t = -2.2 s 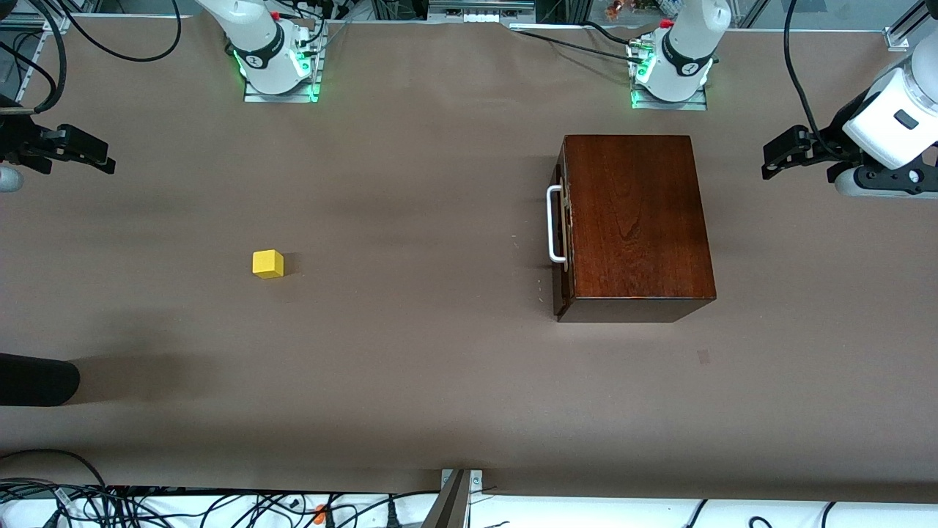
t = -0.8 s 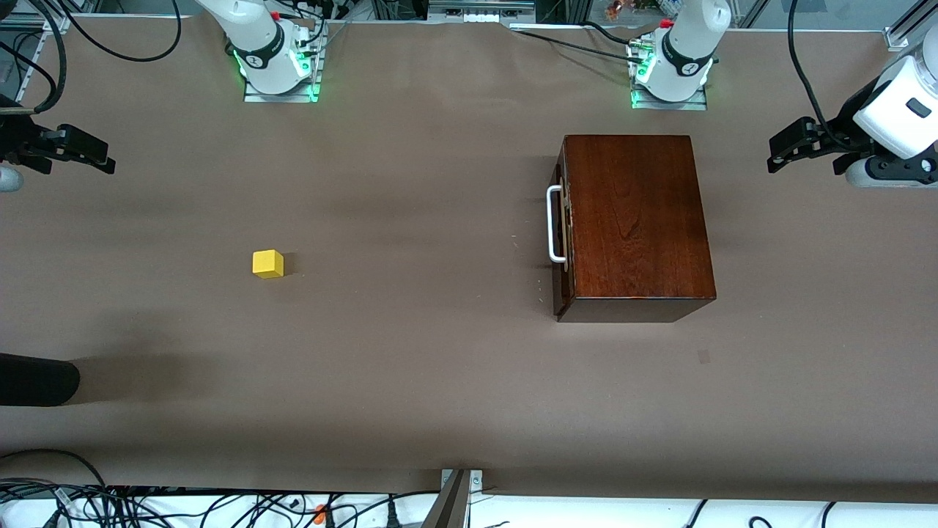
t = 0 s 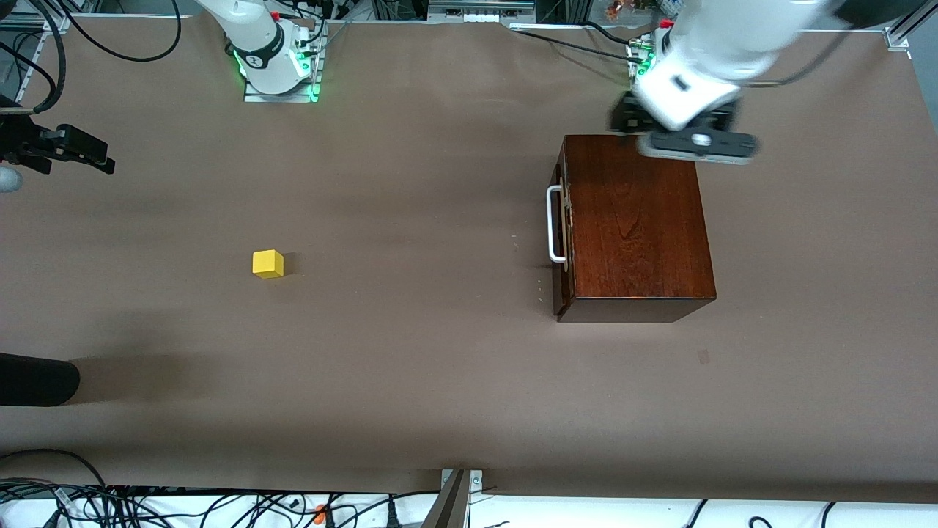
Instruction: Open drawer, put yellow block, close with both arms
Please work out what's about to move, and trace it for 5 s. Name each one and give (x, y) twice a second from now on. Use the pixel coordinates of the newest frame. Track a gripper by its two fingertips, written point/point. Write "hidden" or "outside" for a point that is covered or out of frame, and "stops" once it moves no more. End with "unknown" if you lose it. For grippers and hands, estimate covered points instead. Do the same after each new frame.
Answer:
wooden drawer with white handle: (626, 226) (626, 226) (626, 226) (626, 226) (626, 226) (626, 226) (624, 226) (613, 226) (593, 226) (577, 226) (559, 226)
robot's left gripper: (624, 139)/(683, 145) (505, 128)/(556, 128) (496, 170)/(541, 171) (510, 197)/(553, 198) (514, 214)/(555, 215) (515, 222)/(555, 220) (512, 223)/(551, 220) (499, 221)/(538, 219) (484, 219)/(523, 217) (462, 213)/(501, 211) (445, 213)/(484, 212)

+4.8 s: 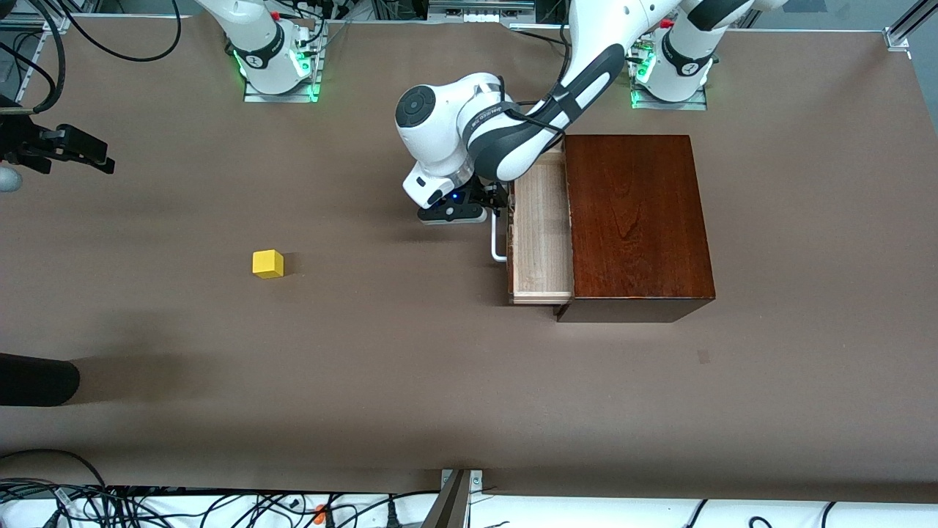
yellow block: (268, 264) (268, 264) (268, 264) (268, 264) (268, 264) (268, 264) (268, 264) (268, 264) (270, 263) (286, 254) (368, 222)
wooden drawer with white handle: (570, 226) (550, 226) stops
robot's left gripper: (457, 214)/(495, 212) (437, 213)/(476, 211) (429, 213)/(468, 212) (426, 195)/(471, 191) (518, 210)/(572, 203) (636, 218)/(693, 215) (759, 194)/(820, 196) (770, 186)/(831, 191) (761, 184)/(822, 191) stops
robot's right gripper: (52, 168)/(110, 168) (52, 168)/(110, 168) (52, 168)/(110, 168) (52, 168)/(110, 169) (127, 209)/(176, 206) (206, 264)/(249, 259) (238, 269)/(276, 265) (246, 268)/(282, 264) (261, 266)/(283, 263) (268, 256)/(293, 257) (356, 218)/(380, 227)

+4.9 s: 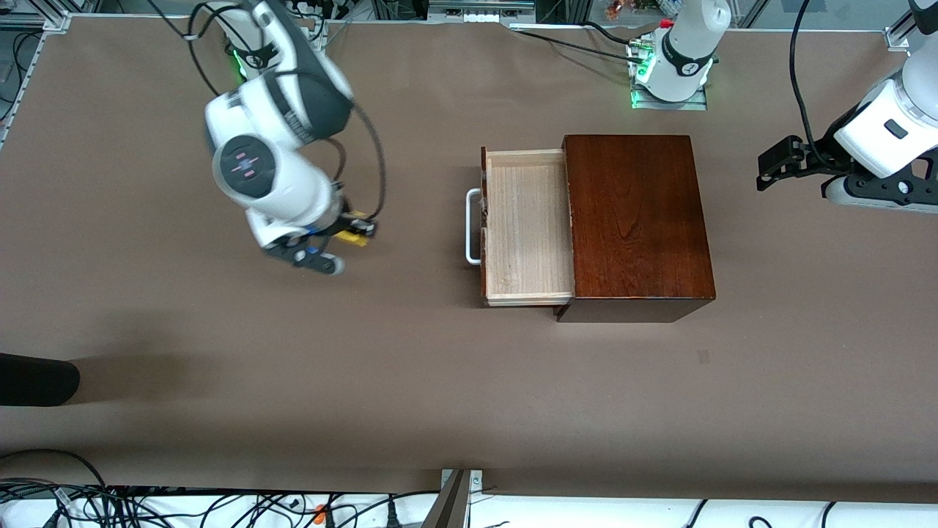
yellow block: (352, 230) (431, 189) (500, 176) (508, 197) stops
robot's left gripper: (761, 184)/(822, 191) (761, 184)/(822, 191) (761, 184)/(822, 190) (762, 184)/(822, 190) (765, 183)/(827, 189) (768, 183)/(830, 189) (761, 182)/(823, 189) (720, 176)/(780, 188) (561, 140)/(609, 171) (446, 106)/(467, 147) (431, 135)/(438, 174)
robot's right gripper: (339, 226)/(364, 234) (424, 179)/(444, 195) (497, 165)/(510, 185) (508, 184)/(518, 205) (506, 190)/(515, 215) (499, 183)/(512, 222) (434, 193)/(461, 231) (326, 228)/(364, 257) (203, 252)/(253, 261) (114, 226)/(168, 225) (79, 187)/(135, 186)

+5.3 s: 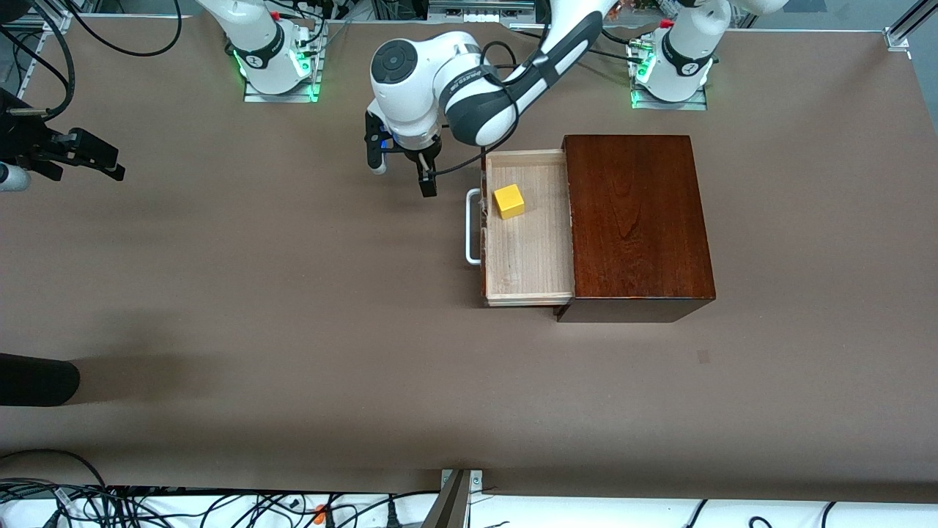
yellow block: (509, 201) (509, 201) (509, 201) (509, 201) (509, 201) (512, 200) (529, 199) (551, 198) hidden hidden hidden
wooden drawer with white handle: (545, 226) (545, 226) (545, 226) (545, 226) (545, 226) (548, 226) (566, 226) (595, 226) (615, 226) (619, 226) (623, 226)
robot's left gripper: (429, 154)/(432, 191) (446, 170)/(444, 205) (466, 163)/(462, 200) (463, 178)/(461, 215) (477, 193)/(477, 231) (478, 193)/(478, 230) (497, 190)/(499, 228) (527, 188)/(532, 226) (547, 189)/(554, 228) (556, 189)/(564, 228) (510, 175)/(534, 205)

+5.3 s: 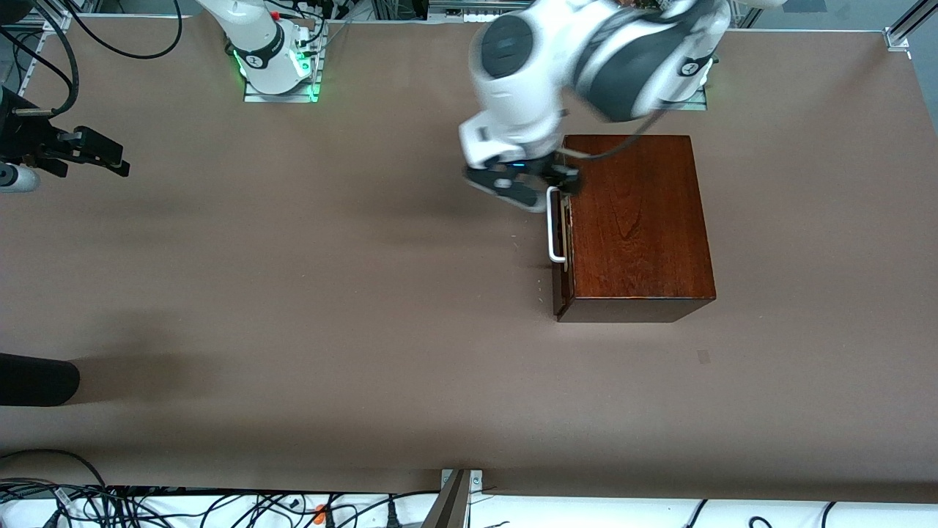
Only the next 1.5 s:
robot's left gripper: (521, 175)/(566, 194) (646, 203)/(707, 208) (750, 191)/(815, 193) (771, 189)/(833, 193)

